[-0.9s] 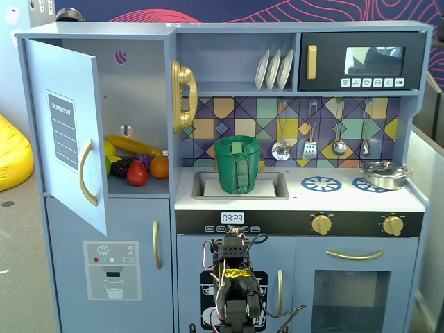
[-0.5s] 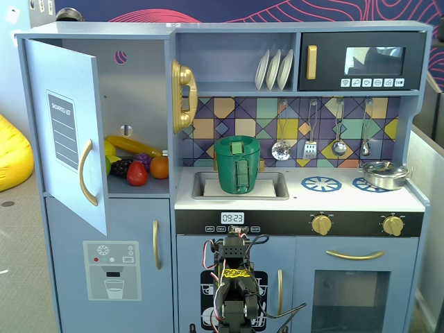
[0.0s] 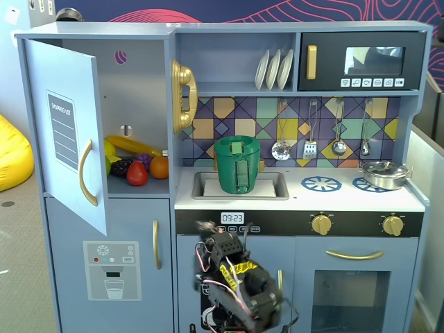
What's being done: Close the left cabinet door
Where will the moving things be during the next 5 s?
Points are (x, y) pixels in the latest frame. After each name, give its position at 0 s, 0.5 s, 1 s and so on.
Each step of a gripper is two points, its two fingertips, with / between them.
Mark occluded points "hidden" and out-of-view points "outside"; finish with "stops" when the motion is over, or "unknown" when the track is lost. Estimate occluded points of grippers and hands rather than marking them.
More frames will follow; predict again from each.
blue cabinet door with shopping list: (67, 130) (67, 130) (71, 129) (75, 128) (78, 127) (99, 119) stops
black robot gripper: (196, 289)/(198, 283) (108, 263)/(112, 256) (92, 249)/(97, 241) (76, 235)/(81, 227) (60, 221)/(66, 212) (112, 186)/(120, 180) (130, 188)/(138, 182) (155, 206)/(162, 200) (200, 253)/(203, 247) (229, 280)/(231, 276) (233, 284)/(236, 280)

